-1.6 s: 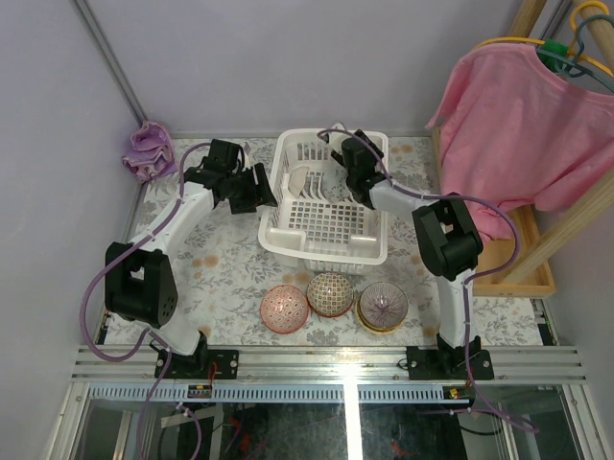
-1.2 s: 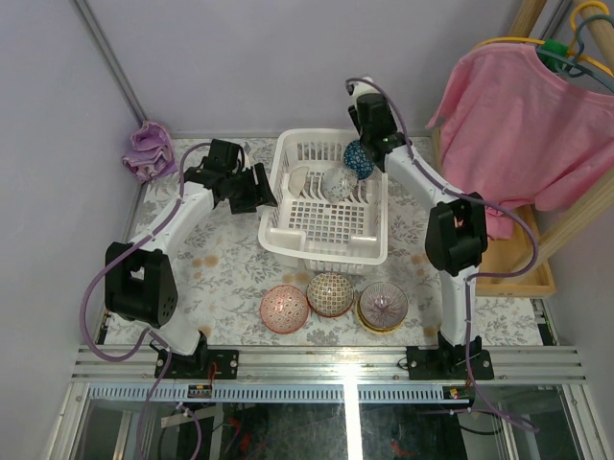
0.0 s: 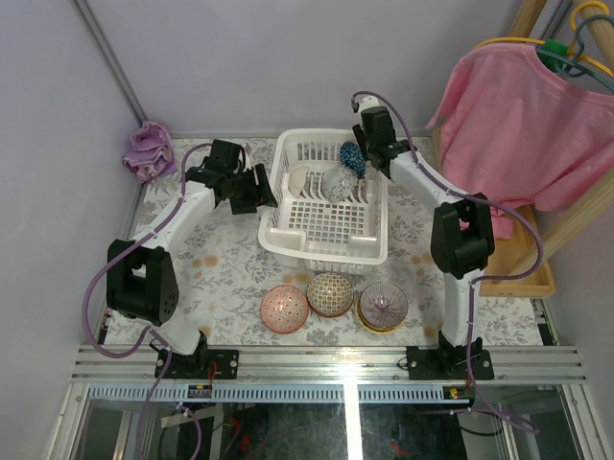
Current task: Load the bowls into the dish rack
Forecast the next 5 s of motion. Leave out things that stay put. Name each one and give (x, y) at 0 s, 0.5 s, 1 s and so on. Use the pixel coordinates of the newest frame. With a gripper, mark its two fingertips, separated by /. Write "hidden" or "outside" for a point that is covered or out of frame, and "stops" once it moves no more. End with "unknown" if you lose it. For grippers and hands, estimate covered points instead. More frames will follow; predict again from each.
robot's right gripper: (371, 146)/(386, 140) (352, 145)/(365, 139) (353, 150)/(362, 145) (367, 148)/(367, 148) (365, 147)/(365, 147) (362, 155)/(368, 147) (360, 146)/(379, 129) (344, 157)/(372, 150) (331, 181)/(358, 183) (329, 182)/(358, 184) (328, 188)/(355, 193)

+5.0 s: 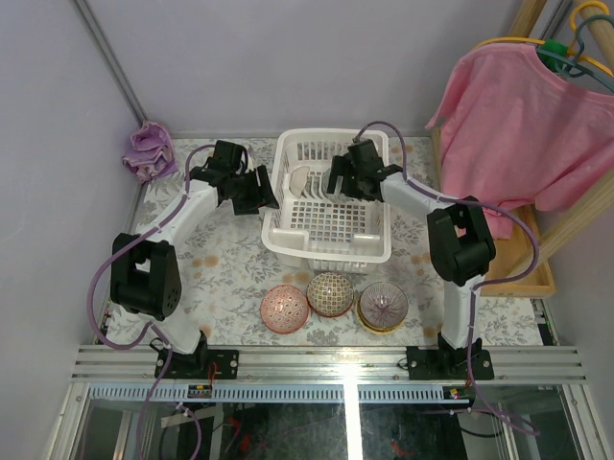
pale grey patterned bowl: (339, 184) (339, 185) (340, 185) (340, 186) (343, 188) (341, 200) (336, 214) (330, 223) (320, 222) (307, 219) (305, 218)
robot's right gripper: (328, 189)/(355, 194) (329, 181)/(358, 186) (331, 167)/(361, 169) (329, 171)/(358, 174) (332, 176)/(361, 179) (332, 190)/(362, 192) (335, 213)/(347, 210) (326, 211)/(351, 204) (319, 220)/(335, 216) (295, 221)/(317, 216) (307, 212)/(335, 201)

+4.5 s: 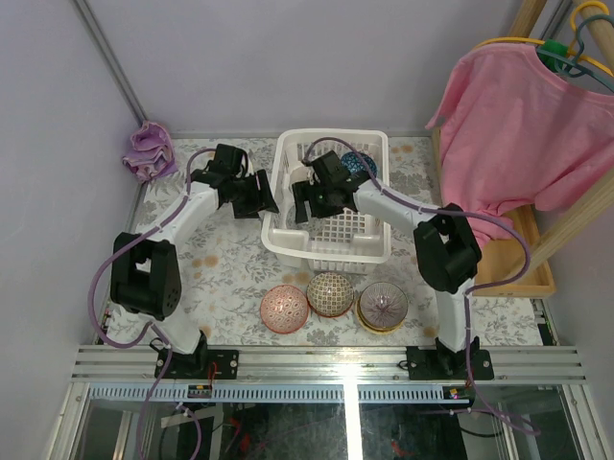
brown lattice-patterned bowl: (330, 293) (330, 293) hidden hidden hidden hidden hidden hidden (345, 175) (351, 174) (351, 177)
robot's left gripper: (262, 214)/(278, 208) (255, 212)/(273, 207) (247, 215)/(267, 209) (246, 217)/(266, 211) (246, 218)/(266, 212) (246, 218)/(266, 212) (246, 218)/(266, 212) (249, 219)/(269, 213) (257, 220)/(276, 214) stops
robot's right gripper: (296, 220)/(319, 215) (306, 226)/(332, 213) (311, 323)/(329, 300) (315, 317)/(318, 311) (312, 319)/(321, 305) (314, 311)/(315, 309) (314, 300)/(315, 298) (315, 250)/(316, 249) (335, 167)/(336, 166) (339, 171)/(339, 172) (349, 164)/(349, 165)

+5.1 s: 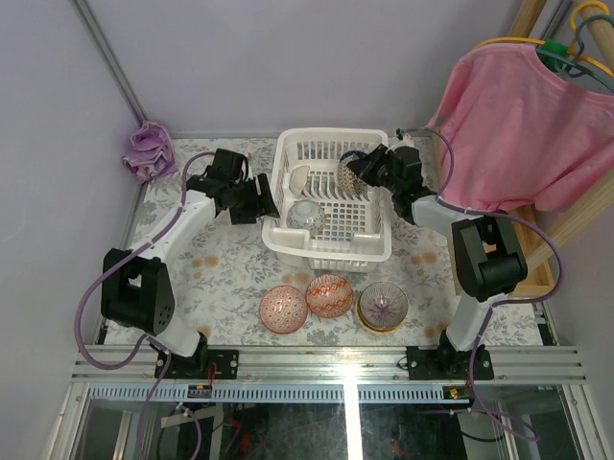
robot's left gripper: (260, 220)/(280, 214) (260, 219)/(279, 213) (260, 215)/(280, 209) (260, 215)/(279, 209) (260, 215)/(279, 209) (260, 215)/(279, 209) (260, 215)/(279, 210) (271, 199)/(291, 193) (269, 201)/(288, 194) (288, 166)/(306, 160) (306, 179)/(323, 173)
robot's right gripper: (349, 163)/(350, 163) (354, 162)/(355, 163) (362, 162)/(363, 162) (354, 156)/(355, 156) (349, 159)/(350, 160) (339, 168)/(340, 169) (337, 166)/(338, 167) (340, 163)/(341, 164) (342, 164)/(343, 165) (350, 163)/(351, 164) (353, 158)/(353, 159)

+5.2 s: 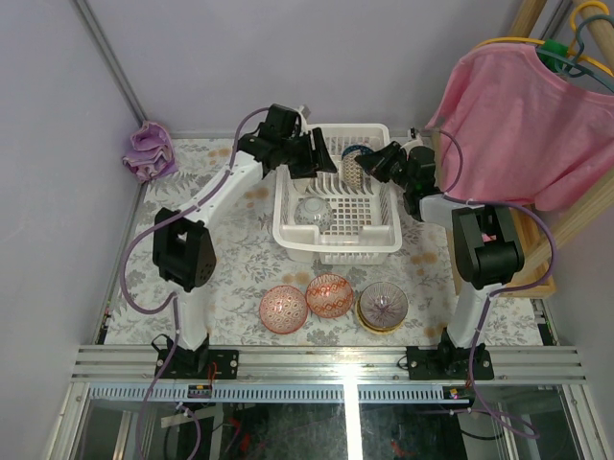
white plastic dish rack: (336, 194) (337, 194) (338, 194) (342, 194) (345, 194) (350, 194) stops
pale grey patterned bowl: (313, 215) (314, 215) (315, 215) (318, 215) (321, 215) (323, 216) stops
brown lattice-patterned bowl: (353, 171) (354, 170) (355, 170) (357, 170) (359, 170) (363, 170) (368, 170) (373, 171) (378, 172) stops
robot's left gripper: (319, 173)/(334, 168) (323, 177)/(338, 172) (335, 168)/(342, 165) (340, 164)/(346, 161) (344, 161)/(349, 158) (342, 164)/(350, 160) (347, 164)/(355, 160) (351, 164)/(359, 160) (360, 164)/(368, 160) (363, 162)/(371, 158) (365, 164)/(373, 159)
robot's right gripper: (357, 157)/(357, 157) (356, 157)/(357, 158) (358, 158)/(358, 158) (361, 158)/(362, 158) (364, 158)/(364, 159) (368, 158)/(369, 159) (371, 160)/(374, 164) (375, 162)/(379, 165) (384, 161)/(392, 166) (385, 160)/(397, 166) (391, 163)/(403, 169)

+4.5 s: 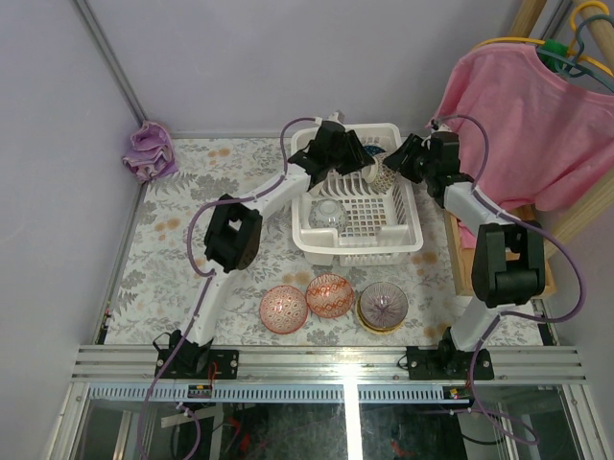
brown lattice-patterned bowl: (380, 173) (382, 173) (383, 173) (381, 174) (380, 174) (380, 174) (381, 174) (380, 172) (373, 168) (372, 179) (366, 197)
robot's left gripper: (363, 162)/(371, 158) (365, 164)/(373, 159) (365, 162)/(373, 158) (363, 162)/(370, 157) (360, 162)/(367, 158) (360, 161)/(367, 157) (360, 160)/(369, 155) (355, 162)/(369, 155) (345, 160)/(361, 152) (338, 162)/(352, 155) (343, 171)/(357, 165)
robot's right gripper: (385, 159)/(397, 166) (391, 163)/(403, 169) (387, 153)/(395, 156) (372, 158)/(377, 159) (370, 161)/(376, 162) (370, 161)/(380, 163) (384, 158)/(401, 160) (385, 163)/(403, 165) (380, 164)/(398, 167) (368, 162)/(385, 165) (359, 159)/(373, 162)

